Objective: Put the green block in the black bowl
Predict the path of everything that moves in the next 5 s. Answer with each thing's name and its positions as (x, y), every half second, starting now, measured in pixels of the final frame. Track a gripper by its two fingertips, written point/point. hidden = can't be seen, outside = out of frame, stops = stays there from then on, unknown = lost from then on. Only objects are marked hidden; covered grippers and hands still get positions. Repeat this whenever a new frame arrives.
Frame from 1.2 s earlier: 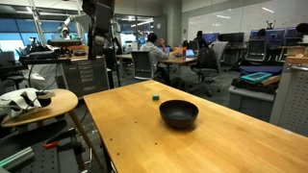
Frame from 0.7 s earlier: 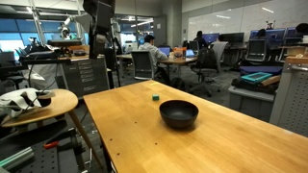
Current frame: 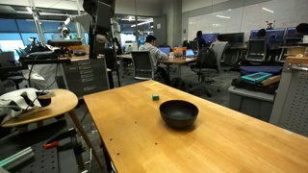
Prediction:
gripper: (99, 53)/(94, 59) (100, 55)/(94, 60) (114, 65)/(111, 66) (125, 71)/(125, 70) (135, 77)/(136, 74) (146, 83)/(145, 80) (152, 87)/(150, 84) (158, 94)/(155, 90) (158, 97)/(156, 92) (157, 100)/(156, 97) (157, 100)/(156, 97)

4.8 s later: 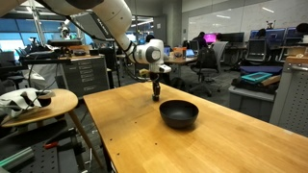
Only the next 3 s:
green block: (155, 98) (157, 93) (164, 86) (170, 85) (173, 95) (173, 104) (180, 114)
gripper: (157, 100)/(156, 98) (158, 96)/(157, 94) (165, 88)/(164, 86) (173, 88)/(172, 86) (174, 98)/(174, 95) (174, 107)/(174, 104) (175, 112)/(175, 107)

